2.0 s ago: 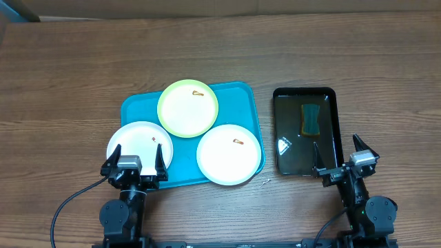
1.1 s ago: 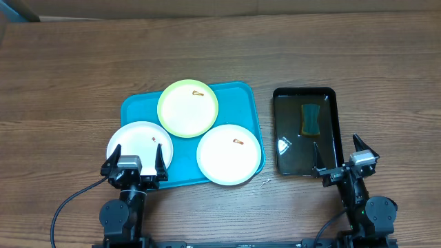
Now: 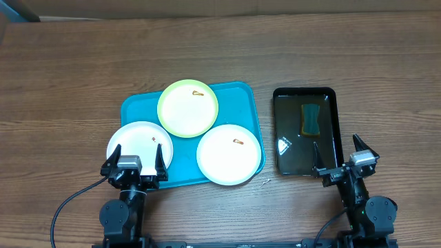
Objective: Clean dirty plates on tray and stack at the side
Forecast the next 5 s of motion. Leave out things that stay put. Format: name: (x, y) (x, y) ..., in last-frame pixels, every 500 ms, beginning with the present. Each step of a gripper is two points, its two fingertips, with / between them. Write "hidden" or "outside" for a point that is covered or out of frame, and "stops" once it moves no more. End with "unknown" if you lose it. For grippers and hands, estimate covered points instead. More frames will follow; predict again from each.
robot's left gripper: (120, 147)/(157, 146) (120, 147)/(157, 146) (120, 147)/(157, 146) (122, 146)/(158, 145) (137, 139)/(170, 147) (154, 107)/(185, 96) (178, 135)/(178, 134) (189, 170)/(203, 167) (195, 180)/(208, 175) (202, 178)/(214, 173) (204, 181)/(209, 179)

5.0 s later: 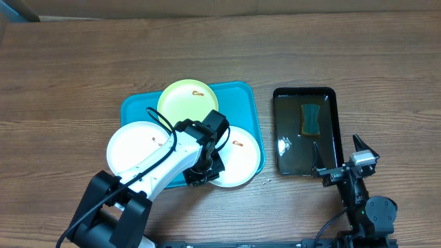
white plate: (228, 156) (228, 156) (229, 156) (234, 160) (242, 181) (243, 186) (243, 186) (243, 186) (242, 178) (240, 167) (225, 143)
robot's left gripper: (204, 181)/(209, 179) (204, 181)/(210, 179) (206, 181)/(212, 179) (207, 181)/(211, 180) (205, 182)/(213, 179) (205, 182)/(215, 180) (210, 178)/(217, 177) (209, 175)/(215, 175) (211, 176)/(214, 175) (206, 166)/(207, 166) (192, 140)/(192, 139)

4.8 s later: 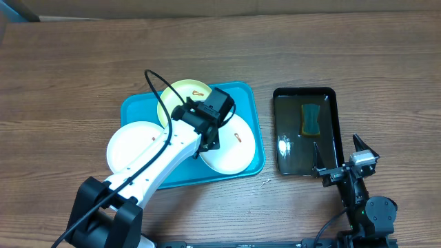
green and yellow sponge: (311, 120) (311, 120) (311, 120) (311, 120) (311, 120) (311, 120) (311, 120) (311, 130) (313, 141) stops
robot's right gripper: (314, 144)/(352, 135) (314, 144)/(352, 135) (314, 144)/(351, 135) (323, 143)/(361, 139) (325, 100)/(360, 104) (309, 110)/(332, 114) (303, 122)/(321, 125) (309, 144)/(315, 145) (304, 139)/(320, 142) (309, 136)/(311, 136) (302, 128)/(317, 131)

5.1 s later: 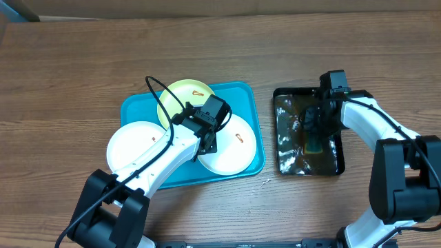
green and yellow sponge: (313, 138) (313, 138) (313, 140) (315, 146) (315, 150) (314, 137) (314, 133) (314, 133) (318, 133) (317, 120) (291, 116)
robot's right gripper: (307, 127)/(312, 128) (303, 141)/(324, 145) (311, 151)/(315, 152) (306, 140)/(321, 142) (311, 152)/(312, 152) (312, 130)/(312, 130) (312, 130)/(312, 130) (312, 130)/(312, 130) (315, 131)/(315, 131) (317, 118)/(317, 118) (296, 120)/(296, 120)

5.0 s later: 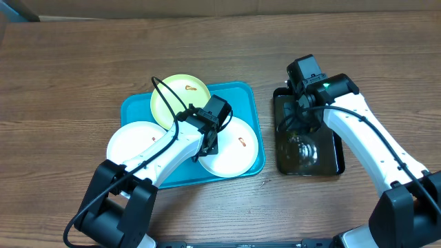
green and yellow sponge: (291, 116) (278, 123) (251, 133) (245, 138) (245, 139) (245, 139) (245, 139) (242, 135) (228, 148) (267, 124) (284, 123)
robot's right gripper: (296, 120)/(296, 120) (275, 124)/(275, 124) (249, 137)/(250, 137) (245, 135)/(245, 135) (247, 137)/(249, 137) (246, 139)/(249, 138) (246, 138)/(248, 138) (240, 139)/(242, 139) (225, 149)/(227, 149) (267, 126)/(268, 126) (279, 123)/(280, 123)

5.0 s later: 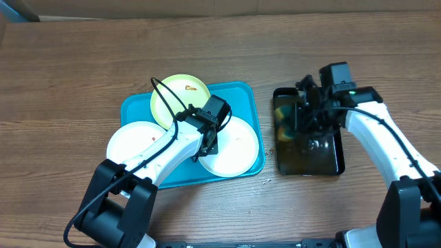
green and yellow sponge: (284, 123) (242, 142) (239, 132) (238, 125) (237, 124) (237, 125) (236, 126) (236, 128) (235, 132) (240, 141) (286, 135)
robot's right gripper: (279, 123)/(280, 123) (239, 143)/(240, 143) (237, 132)/(238, 132) (234, 123)/(234, 123) (235, 119)/(235, 119) (233, 122)/(233, 122) (232, 121)/(232, 121) (233, 124)/(234, 124) (235, 133)/(235, 133) (239, 143)/(239, 143) (283, 124)/(284, 124)

